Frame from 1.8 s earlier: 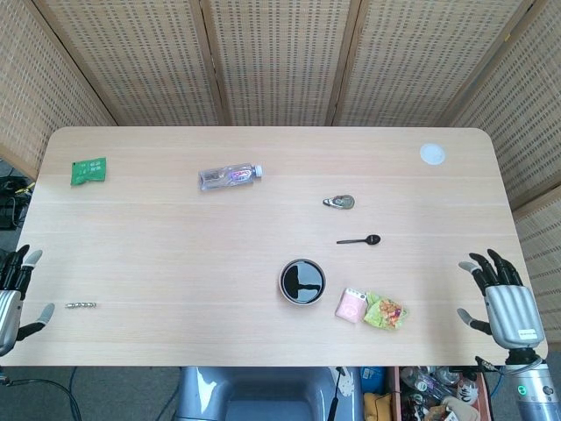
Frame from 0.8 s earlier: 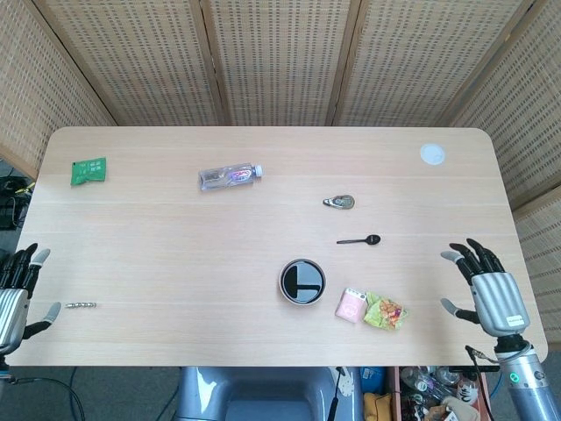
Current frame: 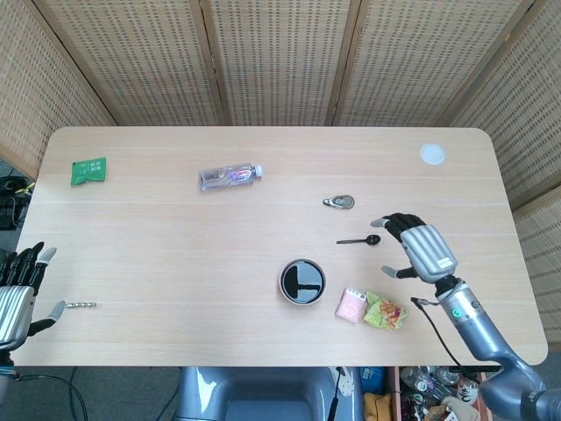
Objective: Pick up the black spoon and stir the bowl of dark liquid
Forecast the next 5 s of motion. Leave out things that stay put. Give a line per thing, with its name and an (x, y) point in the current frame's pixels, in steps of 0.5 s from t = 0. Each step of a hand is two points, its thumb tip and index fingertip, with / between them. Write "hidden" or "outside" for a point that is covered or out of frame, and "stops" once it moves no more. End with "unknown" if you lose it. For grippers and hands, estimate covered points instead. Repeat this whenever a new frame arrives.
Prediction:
right robot hand: (382, 268)/(372, 224) (360, 253)/(345, 215) (348, 245)/(336, 217) (339, 241)/(335, 225) (337, 242)/(334, 229) (338, 242)/(336, 232) (340, 242)/(338, 234) (344, 243)/(340, 236) stops

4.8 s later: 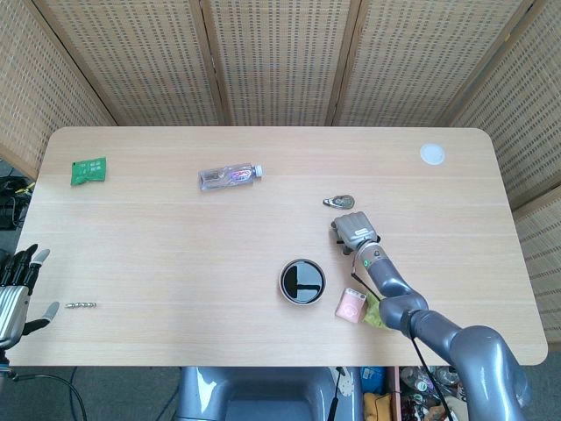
black spoon: (360, 240) (360, 240) (359, 240) (359, 239) (358, 237) (352, 237) (337, 247) (315, 260) (299, 271) (290, 278) (291, 281)
left robot hand: (57, 303)/(48, 250) (57, 303)/(48, 250) (58, 303)/(50, 249) (58, 303)/(49, 250) (59, 303)/(50, 250) (60, 302)/(52, 249) (60, 302)/(52, 249) (58, 303)/(49, 250) (54, 306)/(44, 253) (49, 309)/(40, 256) (48, 310)/(38, 258)
right robot hand: (341, 245)/(338, 239) (343, 245)/(341, 239) (345, 245)/(342, 239) (345, 245)/(343, 239) (345, 245)/(342, 239) (338, 243)/(336, 239) (324, 251)/(321, 246) (303, 260)/(300, 255) (286, 270)/(284, 265) (277, 277)/(274, 272) (280, 279)/(278, 274)

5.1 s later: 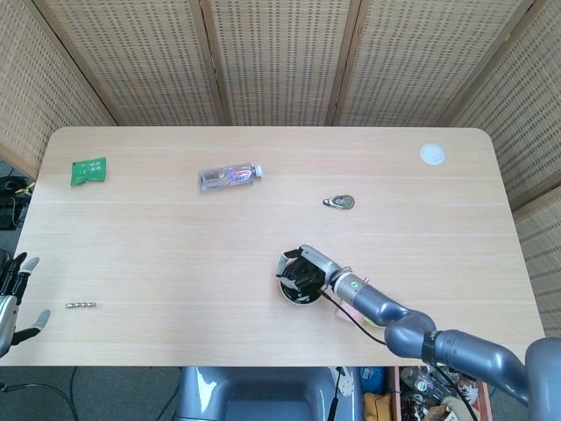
black spoon: (292, 282) (300, 280) (300, 283) (298, 283) (304, 278) (302, 285) (301, 276) (305, 277) (301, 285) (307, 277) (311, 280)
right robot hand: (281, 279)/(279, 274) (290, 277)/(288, 272) (290, 280)/(289, 274) (289, 279)/(288, 273) (300, 275)/(298, 269) (297, 282)/(295, 276) (295, 273)/(293, 268) (302, 273)/(301, 268) (296, 281)/(295, 276) (305, 273)/(303, 268) (312, 276)/(310, 271)

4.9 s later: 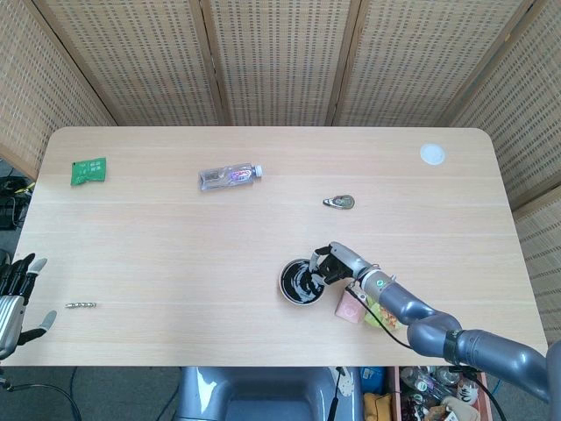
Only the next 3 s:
right robot hand: (313, 275)/(311, 270) (306, 279)/(304, 274) (322, 278)/(320, 273) (325, 276)/(323, 271) (328, 282)/(324, 269) (338, 273)/(333, 253) (349, 259)/(348, 237)

